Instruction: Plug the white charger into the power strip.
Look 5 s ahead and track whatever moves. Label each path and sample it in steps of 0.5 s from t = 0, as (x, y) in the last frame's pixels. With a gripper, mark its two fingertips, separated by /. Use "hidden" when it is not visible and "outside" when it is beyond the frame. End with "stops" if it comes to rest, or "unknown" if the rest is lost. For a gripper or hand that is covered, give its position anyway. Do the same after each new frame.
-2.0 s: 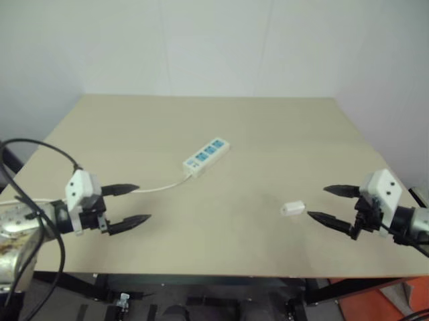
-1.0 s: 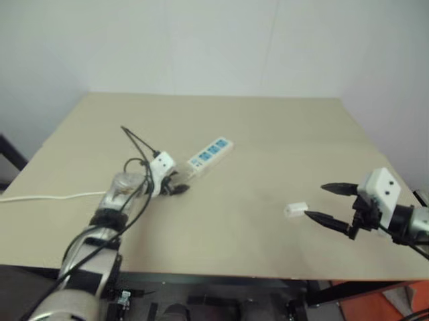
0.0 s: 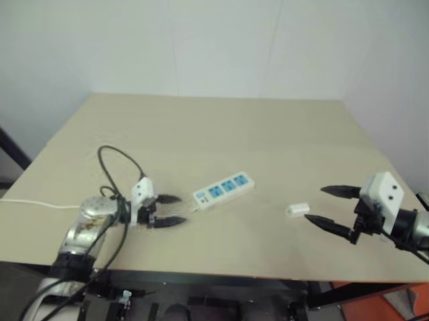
white power strip with blue sockets: (223, 191) (223, 191) (223, 191) (232, 210) (231, 222) (234, 223) stops
white charger: (297, 210) (297, 210) (297, 210) (297, 210) (295, 210) (295, 209) (291, 210) (245, 162) (223, 200) (219, 206) (217, 204)
left gripper: (182, 200)/(187, 219) (208, 184)/(219, 207) (205, 187)/(216, 208) (210, 199)/(216, 222) (209, 208)/(213, 233) (212, 211)/(215, 236) stops
right gripper: (320, 189)/(304, 215) (319, 186)/(302, 212) (316, 186)/(300, 213) (304, 181)/(294, 211) (293, 187)/(293, 217) (282, 197)/(292, 223) (282, 206)/(286, 219) (239, 156)/(236, 168) (218, 193)/(213, 203) (214, 199)/(209, 209) (212, 197)/(207, 207)

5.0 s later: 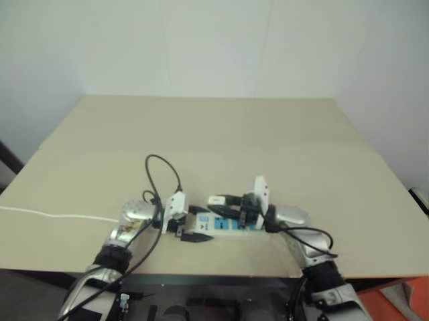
white charger: (217, 204) (216, 207) (217, 208) (219, 211) (220, 213) (221, 215) (220, 215) (218, 215) (219, 215) (222, 216) (224, 216)
left gripper: (211, 212)/(214, 237) (211, 212)/(214, 237) (211, 212)/(214, 237) (212, 213)/(215, 239) (211, 214)/(214, 240) (210, 215)/(214, 241) (208, 215)/(212, 241) (207, 215)/(211, 241) (203, 213)/(206, 240) (197, 210)/(199, 237) (191, 206)/(192, 235)
right gripper: (212, 197)/(207, 207) (211, 200)/(206, 210) (212, 201)/(207, 211) (215, 204)/(209, 215) (216, 205)/(211, 217) (218, 207)/(212, 220) (216, 207)/(211, 220) (215, 207)/(209, 221) (219, 208)/(214, 224) (226, 208)/(223, 230) (234, 209)/(232, 235)

